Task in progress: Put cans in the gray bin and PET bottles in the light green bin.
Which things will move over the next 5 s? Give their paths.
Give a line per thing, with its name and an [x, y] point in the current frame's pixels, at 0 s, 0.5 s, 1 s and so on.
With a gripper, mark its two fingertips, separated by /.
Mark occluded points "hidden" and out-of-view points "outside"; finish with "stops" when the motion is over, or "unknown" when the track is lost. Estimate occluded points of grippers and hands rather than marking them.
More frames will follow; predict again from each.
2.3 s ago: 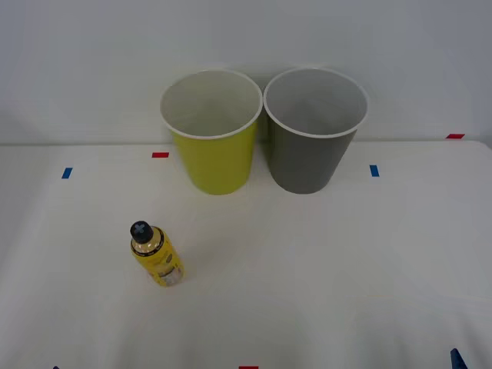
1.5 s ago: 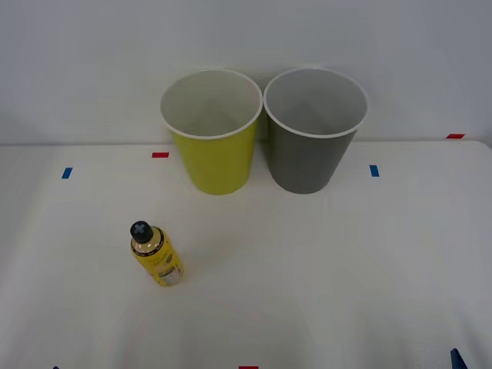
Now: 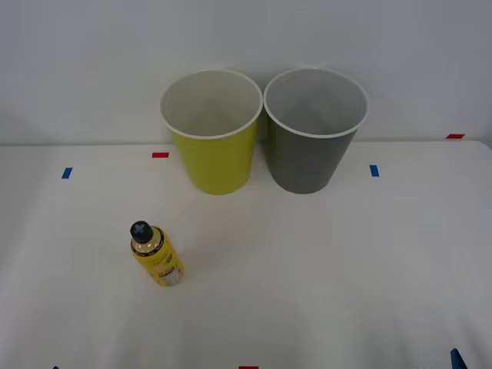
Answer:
robot's left gripper: outside outside outside outside [83, 355]/[23, 335] [124, 335]/[76, 301] [150, 308]/[106, 274] [169, 284]/[127, 253] [180, 264]/[140, 234] [187, 253]/[150, 225] [173, 243]/[164, 236]

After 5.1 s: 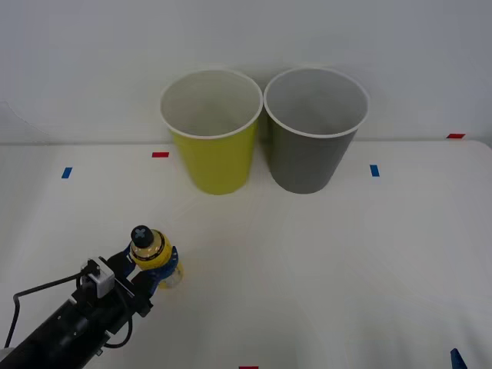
yellow-labeled PET bottle with black cap: [157, 258] [165, 256] [174, 234] [178, 206] [160, 172] [126, 129] [113, 74] [123, 40] [142, 19] [169, 8] [186, 6]
robot's left gripper: [173, 243]/[165, 237] [179, 242]/[172, 236] [193, 224]/[186, 217] [204, 198]/[196, 190] [192, 172]/[182, 163] [157, 124]/[148, 113] [145, 68]/[135, 57] [153, 25]/[143, 16] outside outside outside

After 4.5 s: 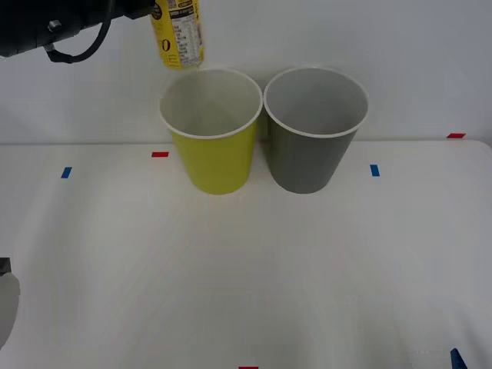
yellow-labeled PET bottle with black cap: [171, 7] [187, 6] [195, 14] [202, 23] [204, 52] [201, 100] [199, 142] [202, 145] [208, 147] [219, 149] [213, 150]
robot's left gripper: outside outside outside outside outside outside outside [193, 23]/outside [137, 86]/[72, 62] [100, 118]/[36, 105] [105, 122]/[32, 106]

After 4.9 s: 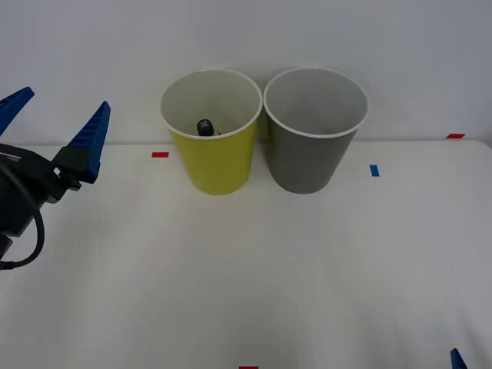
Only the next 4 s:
robot's left gripper: [102, 109]/[32, 95] [113, 177]/[41, 160] [110, 228]/[42, 212] [103, 273]/[39, 257] [94, 323]/[28, 310] [85, 341]/[14, 334] [84, 346]/[13, 338] stops

